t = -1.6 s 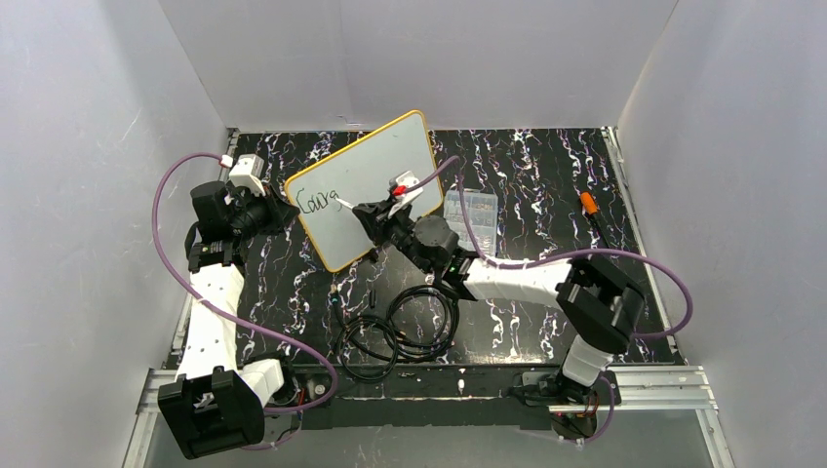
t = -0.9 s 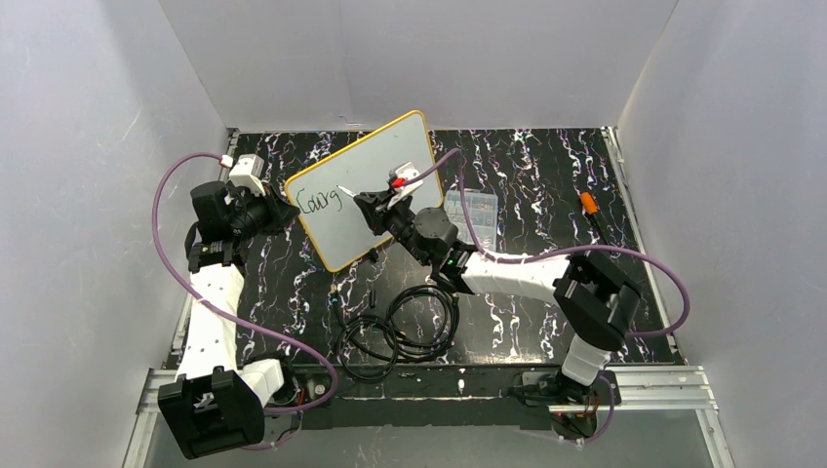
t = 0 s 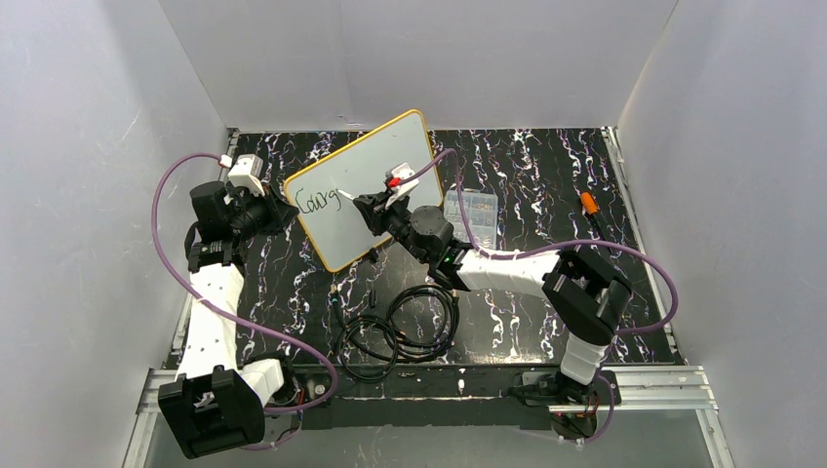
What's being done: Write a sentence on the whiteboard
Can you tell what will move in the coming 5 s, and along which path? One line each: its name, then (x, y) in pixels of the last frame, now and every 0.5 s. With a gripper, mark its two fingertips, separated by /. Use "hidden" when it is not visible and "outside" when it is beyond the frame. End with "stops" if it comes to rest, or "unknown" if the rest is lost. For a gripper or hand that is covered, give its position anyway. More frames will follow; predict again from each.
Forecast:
white marker pen: (353, 199) (353, 199) (353, 198) (354, 196) (354, 195) (355, 198) (356, 202) (360, 202) (369, 194) (374, 188) (371, 188)
robot's right gripper: (357, 197)/(359, 195) (356, 196)/(358, 195) (356, 196)/(358, 195) (359, 192)/(361, 191) (358, 191)/(360, 190) (357, 192)/(359, 191) (359, 202)/(361, 201) (362, 201)/(364, 200) (375, 194)/(377, 193) (375, 186)/(377, 185) (373, 185)/(375, 184)

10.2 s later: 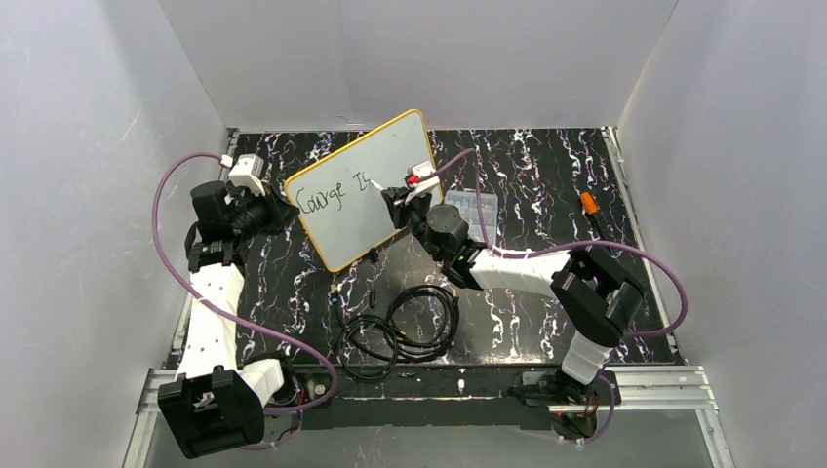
white marker pen: (384, 191) (384, 186) (381, 185) (381, 185) (405, 172) (403, 181) (401, 182) (398, 184) (402, 183) (402, 174) (400, 169)
robot's right gripper: (386, 188)/(388, 187) (385, 184)/(387, 183) (382, 181)/(384, 180) (381, 183)/(383, 182) (405, 171)/(408, 170) (404, 178)/(406, 178) (401, 173)/(403, 172) (399, 180)/(401, 179) (403, 181)/(405, 180) (406, 171)/(408, 170) (401, 168)/(403, 167)

